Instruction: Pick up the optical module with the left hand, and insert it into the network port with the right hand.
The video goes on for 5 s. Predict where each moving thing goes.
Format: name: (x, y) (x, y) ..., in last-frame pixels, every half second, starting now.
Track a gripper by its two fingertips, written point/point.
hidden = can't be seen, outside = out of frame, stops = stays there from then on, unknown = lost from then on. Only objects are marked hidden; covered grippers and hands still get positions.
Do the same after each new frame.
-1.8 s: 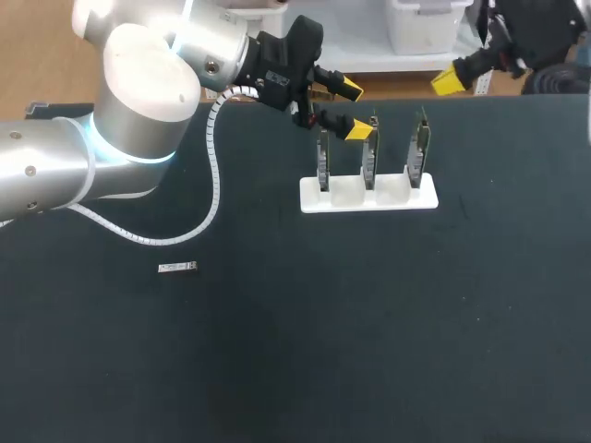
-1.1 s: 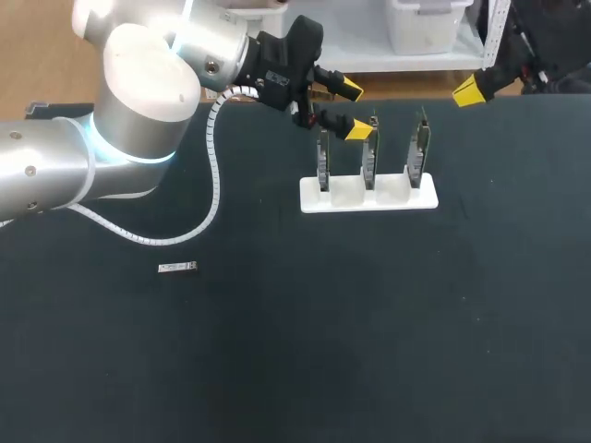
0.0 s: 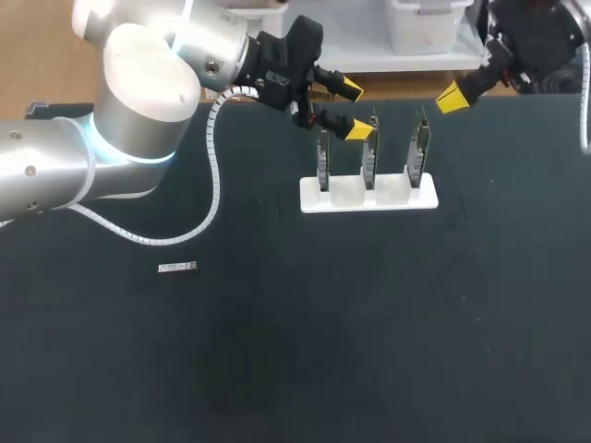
robot's left gripper: (359, 96)/(367, 130) (359, 96)/(367, 130) (359, 96)/(367, 130) (359, 96)/(367, 130) (359, 96)/(367, 131) (359, 96)/(367, 131) (340, 70)/(351, 106) (258, 83)/(276, 122) (207, 106)/(229, 145) (216, 107)/(234, 149) (158, 159)/(172, 200)
robot's right gripper: (440, 107)/(440, 106) (442, 112)/(442, 112) (447, 116)/(447, 116) (447, 113)/(447, 113) (448, 118)/(445, 108) (451, 126)/(442, 101) stops

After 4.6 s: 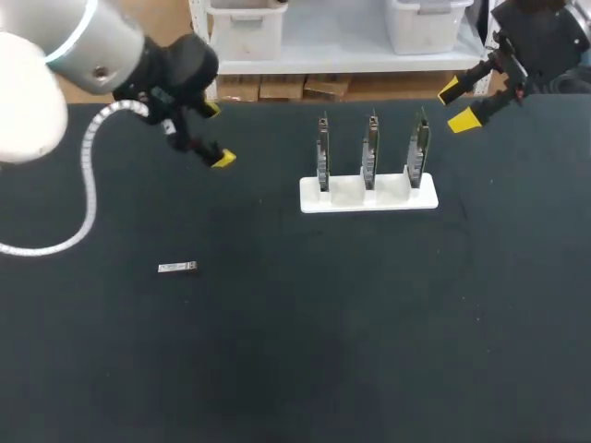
robot's left gripper: (214, 114)/(229, 157) (151, 168)/(161, 210) (138, 200)/(138, 245) (140, 199)/(140, 243) (138, 238)/(137, 284) (151, 245)/(149, 291) (162, 246)/(161, 292) (162, 250)/(164, 296) (167, 253)/(168, 298) stops

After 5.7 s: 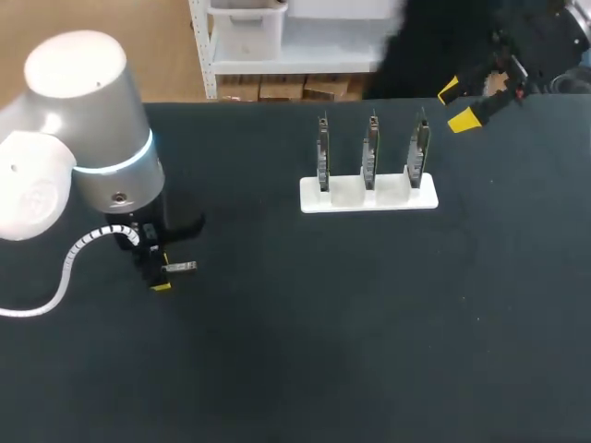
small silver optical module: (177, 268) (178, 255) (177, 245) (167, 245) (231, 187) (235, 172) (281, 121) (344, 86) (359, 74) (373, 62) (387, 51)
robot's left gripper: (162, 267)/(164, 286) (161, 273)/(162, 279) (161, 246)/(160, 252) (152, 251)/(152, 258) (218, 198)/(217, 205) (225, 180)/(225, 187) (274, 131)/(273, 138) (340, 92)/(339, 100) (342, 89)/(341, 97) (357, 64)/(356, 71) (377, 64)/(377, 70)

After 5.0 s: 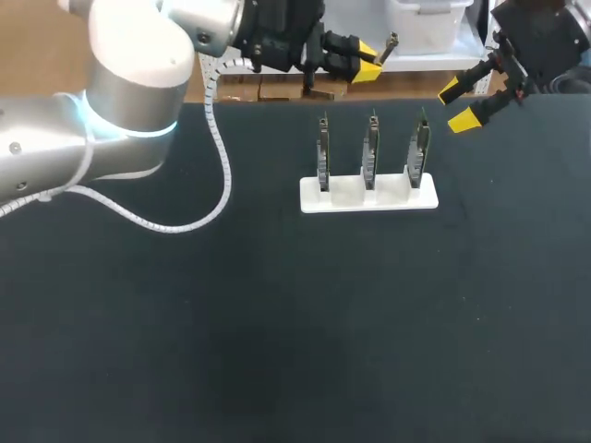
small silver optical module: (387, 51) (385, 61) (398, 63) (410, 64) (422, 71) (434, 80) (437, 84) (438, 87) stops
robot's left gripper: (377, 64)/(377, 70) (374, 73)/(375, 79) (386, 66)/(387, 72) (402, 75)/(403, 81) (420, 90)/(421, 96) (429, 96)/(430, 102) (431, 102)/(432, 107) stops

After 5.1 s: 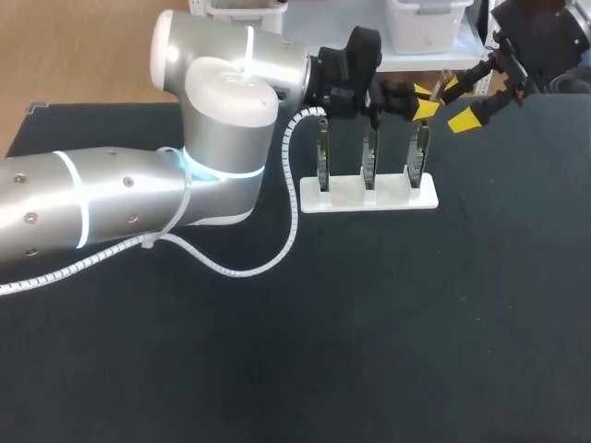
robot's right gripper: (451, 126)/(442, 101) (451, 126)/(442, 101) (451, 126)/(442, 101) (451, 126)/(442, 101) (464, 119)/(457, 93) (470, 104)/(463, 73) (465, 101)/(456, 67) (455, 96)/(444, 63) (448, 97)/(436, 65) stops

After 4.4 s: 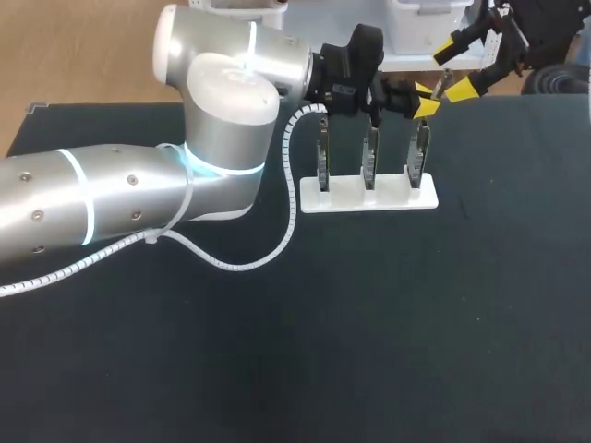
robot's left gripper: (433, 100)/(435, 106) (433, 100)/(435, 106) (433, 100)/(435, 106) (433, 100)/(435, 105) (431, 90)/(437, 116) (429, 77)/(437, 116) (416, 71)/(424, 108) (413, 69)/(420, 106) (412, 81)/(421, 114) (406, 88)/(417, 121) (407, 92)/(417, 126)
robot's right gripper: (447, 94)/(436, 61) (448, 94)/(436, 61) (446, 85)/(440, 70) (444, 80)/(442, 75) stops

